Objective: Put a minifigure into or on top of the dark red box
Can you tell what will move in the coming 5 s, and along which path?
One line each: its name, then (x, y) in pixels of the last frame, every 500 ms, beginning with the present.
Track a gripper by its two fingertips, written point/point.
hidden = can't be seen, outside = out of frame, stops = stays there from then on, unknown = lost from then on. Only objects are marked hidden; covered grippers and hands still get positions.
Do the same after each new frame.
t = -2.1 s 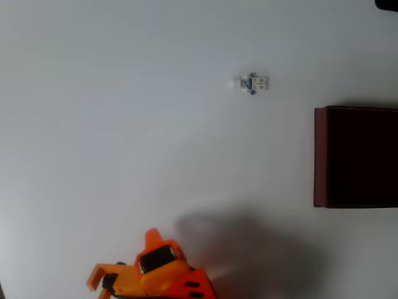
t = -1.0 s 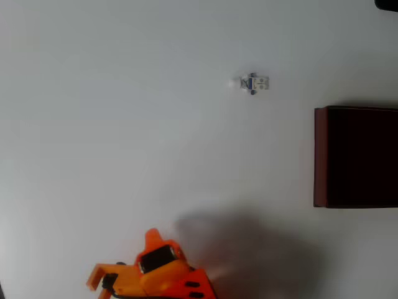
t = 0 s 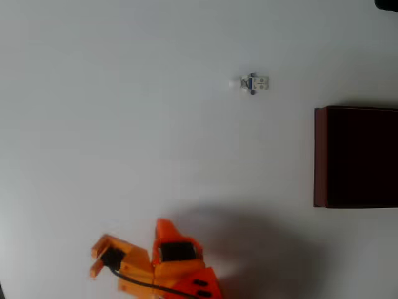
gripper: (162, 230)/(162, 227) (152, 227)/(159, 211) (162, 218)/(170, 189) (190, 194)/(195, 162) (214, 152)/(215, 122) (241, 121)/(242, 95) (253, 105)/(252, 80) (259, 96)/(258, 71) (264, 94)/(263, 71) (266, 97)/(266, 76) (265, 99)/(265, 81)

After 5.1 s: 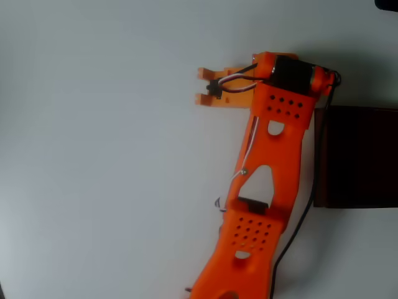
gripper: (262, 99)/(262, 81) (252, 98)/(251, 85) (253, 101)/(253, 95) (325, 141)/(328, 134) (367, 191)/(373, 188) (354, 185)/(374, 170) (271, 210)/(287, 191) (182, 221)/(183, 205) (153, 236)/(153, 236) (140, 240)/(140, 240) (139, 241)/(139, 241)

